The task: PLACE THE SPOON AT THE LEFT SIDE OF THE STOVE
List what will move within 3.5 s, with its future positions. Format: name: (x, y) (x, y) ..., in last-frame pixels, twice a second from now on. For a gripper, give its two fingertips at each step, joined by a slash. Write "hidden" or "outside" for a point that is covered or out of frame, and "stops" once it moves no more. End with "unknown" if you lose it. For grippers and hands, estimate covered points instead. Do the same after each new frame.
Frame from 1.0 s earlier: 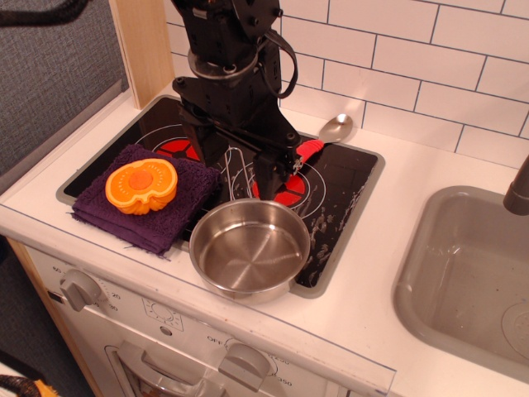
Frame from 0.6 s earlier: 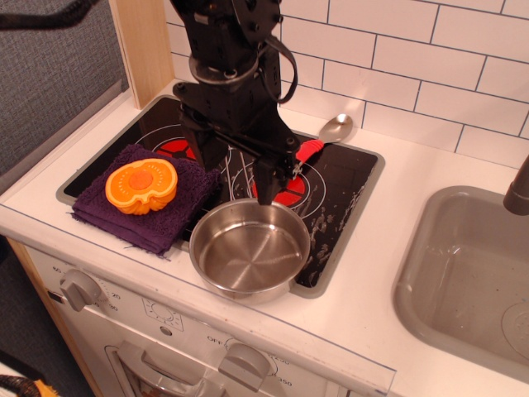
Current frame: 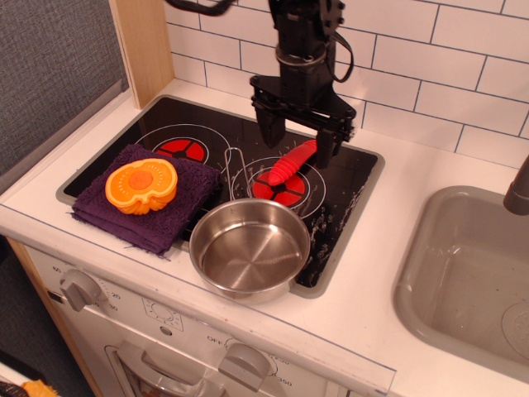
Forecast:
red-handled spoon: (310, 150) (310, 150) (308, 152) (301, 92) (241, 76) (168, 80) (152, 105) (154, 119)
black robot gripper: (272, 148)/(322, 168) (283, 156)/(328, 175) (288, 163)/(319, 175) (284, 104)/(309, 111) (221, 88)/(245, 95) (146, 93)/(168, 101) (128, 113)/(154, 124) (125, 117)/(165, 129)

